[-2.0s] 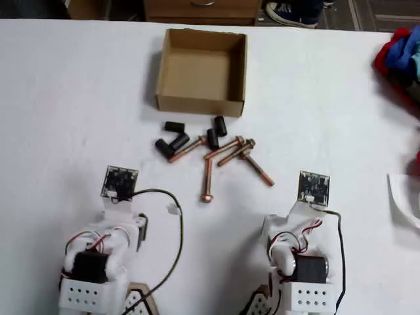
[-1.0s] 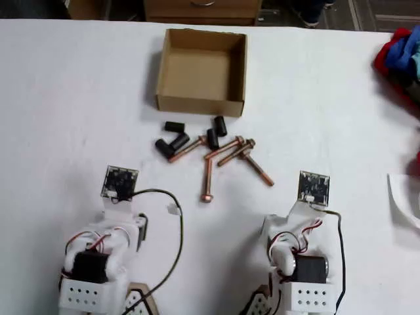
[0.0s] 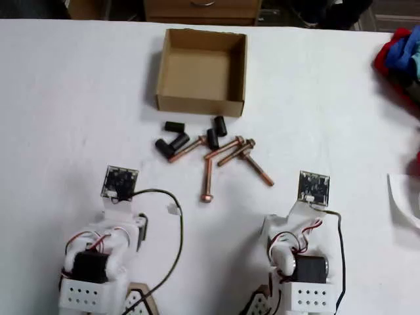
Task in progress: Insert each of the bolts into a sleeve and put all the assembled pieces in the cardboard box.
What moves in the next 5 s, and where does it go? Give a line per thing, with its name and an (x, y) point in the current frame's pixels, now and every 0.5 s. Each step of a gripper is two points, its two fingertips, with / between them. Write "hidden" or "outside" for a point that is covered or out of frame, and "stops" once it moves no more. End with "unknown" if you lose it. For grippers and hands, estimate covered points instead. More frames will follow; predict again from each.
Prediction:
left gripper: (128, 226)/(121, 226) (128, 226)/(121, 226) (128, 226)/(121, 226) (128, 226)/(121, 226) (128, 226)/(121, 226) (128, 226)/(121, 226) (128, 226)/(121, 226) (128, 226)/(121, 226) (128, 226)/(121, 226) (128, 224)/(122, 223) (130, 209)/(123, 209)
right gripper: (279, 226)/(286, 228) (257, 192)/(264, 193) (249, 171)/(257, 171) (257, 143)/(268, 139) (209, 148)/(225, 142) (203, 147)/(221, 140) (204, 146)/(218, 139) (206, 145)/(217, 139) (211, 140)/(222, 135) (225, 141)/(236, 137) (259, 176)/(270, 172)

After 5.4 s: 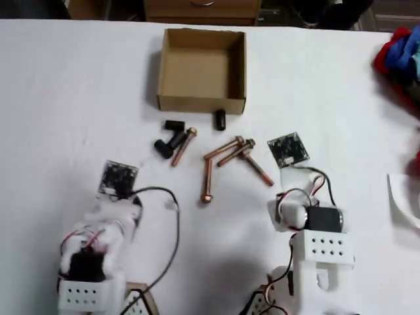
black sleeve: hidden hidden hidden hidden hidden hidden hidden hidden (282, 195) (238, 172) (226, 168)
copper bolt: (184, 147) (184, 147) (184, 147) (185, 147) (192, 146) (191, 149) (191, 151) hidden (171, 145) hidden (183, 121)
left gripper: (131, 198)/(125, 197) (130, 187)/(123, 184) (141, 174)/(131, 170) (191, 159)/(171, 149) (202, 158)/(185, 148) (200, 152)/(189, 146) (196, 148)/(190, 143) (190, 146)/(184, 141) (175, 149)/(169, 145) (184, 126)/(177, 123) (188, 116)/(181, 113)
right gripper: (287, 203)/(297, 201) (281, 196)/(292, 194) (277, 190)/(288, 189) (277, 190)/(288, 189) (277, 190)/(288, 189) (277, 190)/(288, 189) (277, 190)/(288, 189) (277, 190)/(288, 189) (276, 193)/(288, 191) (231, 172)/(243, 166) (217, 168)/(230, 160)

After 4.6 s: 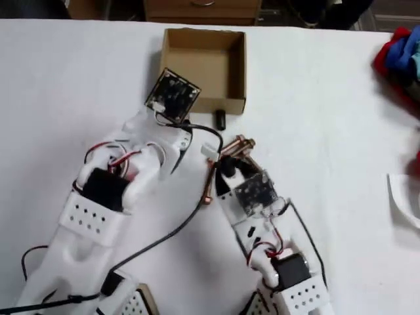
black sleeve: (228, 166) (225, 169) (224, 153) (233, 150) (228, 152) (225, 154) (226, 154) (226, 154) (229, 153) (233, 152) (242, 152)
copper bolt: hidden (183, 121) (193, 110) (214, 122) (217, 102) (223, 119) (223, 128) (224, 146) (229, 150) (233, 153) (243, 153)
left gripper: (187, 120)/(180, 117) (189, 115)/(181, 112) (196, 96)/(184, 95) (219, 104)/(207, 103) (221, 84)/(209, 83) (229, 100)/(217, 98) (230, 110)/(218, 108) (230, 129)/(219, 128) (238, 118)/(212, 116) (246, 107)/(206, 104) (222, 106)/(178, 103)
right gripper: (219, 167)/(232, 159) (216, 168)/(229, 161) (215, 150)/(229, 145) (223, 147)/(238, 142) (219, 150)/(234, 144) (216, 152)/(231, 146) (217, 153)/(232, 146) (217, 153)/(232, 146) (220, 151)/(235, 144) (223, 149)/(239, 143) (233, 147)/(248, 141)

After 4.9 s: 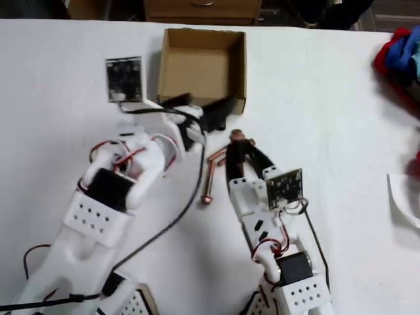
black sleeve: (238, 150) (259, 157) hidden hidden hidden hidden hidden (237, 85) (233, 87) (232, 87) hidden
copper bolt: (239, 152) (260, 157) hidden (230, 66) (228, 73) hidden hidden (237, 83) (233, 84) (232, 85) hidden
left gripper: (236, 96)/(191, 94) (163, 146)/(128, 139) (120, 165)/(101, 163) (103, 174)/(91, 174) (103, 175)/(91, 175) (103, 175)/(91, 175) (103, 175)/(91, 175) (103, 175)/(91, 175) (103, 175)/(91, 175) (102, 175)/(91, 175) (97, 175)/(85, 175)
right gripper: (229, 145)/(244, 139) (250, 154)/(266, 151) (247, 94)/(260, 92) (233, 68)/(246, 67) (224, 73)/(236, 72) (224, 78)/(240, 76) (232, 80)/(251, 79) (259, 87)/(276, 87) (256, 88)/(273, 86) (249, 89)/(265, 88) (224, 115)/(240, 112)

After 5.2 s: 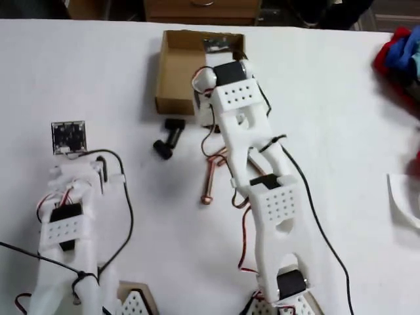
copper bolt: (209, 183) (209, 183) (209, 183) (209, 183) (209, 183) (209, 183) (209, 183) (209, 183) (212, 184) (196, 169) (168, 161)
left gripper: (94, 175)/(83, 176) (94, 175)/(83, 176) (94, 175)/(83, 176) (94, 175)/(83, 176) (94, 175)/(83, 176) (98, 176)/(86, 177) (117, 185)/(105, 184) (186, 180)/(173, 173) (203, 192)/(194, 184) (194, 182)/(188, 175) (162, 170)/(158, 162)
right gripper: (212, 127)/(228, 125) (207, 123)/(225, 121) (213, 123)/(230, 121) (212, 127)/(228, 125) (215, 128)/(227, 127) (223, 130)/(234, 128) (249, 96)/(261, 94) (318, 171)/(330, 173) (311, 170)/(323, 173) (307, 170)/(319, 173) (307, 170)/(319, 173)

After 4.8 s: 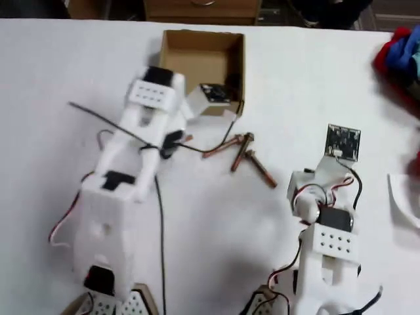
copper bolt: (171, 146) (164, 182) (166, 203) (166, 207) hidden hidden hidden hidden (162, 196) (155, 176) (155, 171)
left gripper: (165, 157)/(161, 150) (157, 189)/(154, 180) (159, 211)/(152, 196) (175, 225)/(148, 209) (180, 239)/(147, 221) (167, 242)/(147, 228) (166, 230)/(153, 221) (160, 223)/(149, 215) (155, 210)/(141, 205) (153, 187)/(135, 186) (155, 168)/(134, 171)
right gripper: (307, 170)/(319, 173) (307, 170)/(319, 173) (300, 168)/(312, 170) (298, 166)/(310, 168) stops

